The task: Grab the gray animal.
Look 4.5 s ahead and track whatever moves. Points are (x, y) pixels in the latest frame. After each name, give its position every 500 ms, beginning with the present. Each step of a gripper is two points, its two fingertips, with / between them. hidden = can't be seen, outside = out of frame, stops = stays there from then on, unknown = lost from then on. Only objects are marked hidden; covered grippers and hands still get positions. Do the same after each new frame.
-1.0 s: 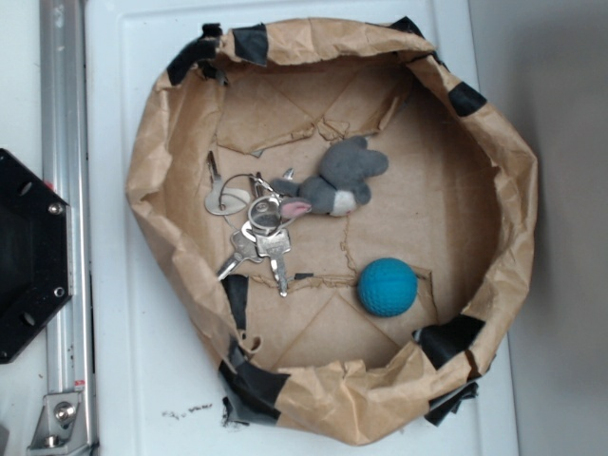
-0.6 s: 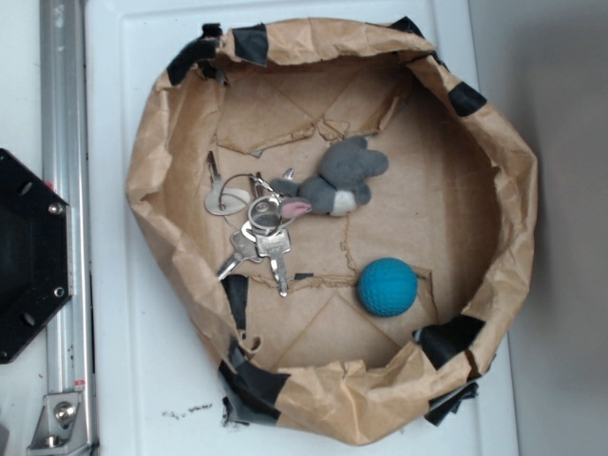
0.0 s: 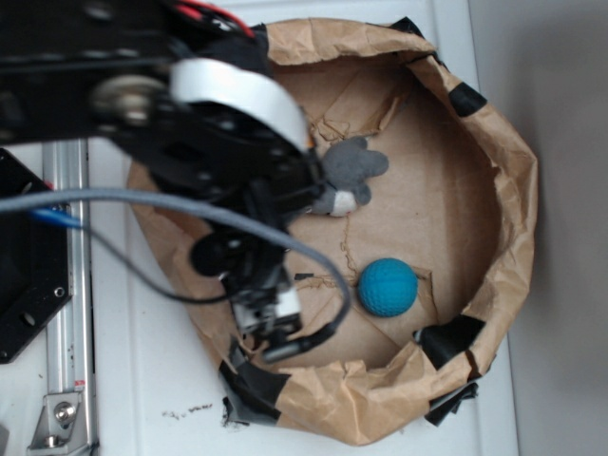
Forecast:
blue dimpled ball: (387, 287) (387, 287) (387, 287) (387, 287) (387, 287) (387, 287) (393, 287) (402, 286) (413, 269) (334, 333)
robot's right gripper: (252, 194)/(277, 301) (312, 166)/(343, 253) (323, 124)/(349, 201) (335, 172)/(351, 219) (331, 197)/(340, 229) (337, 185)/(347, 239) (295, 144)/(323, 230) (351, 152)/(385, 229) (387, 140)/(416, 191) (367, 147)/(396, 213)

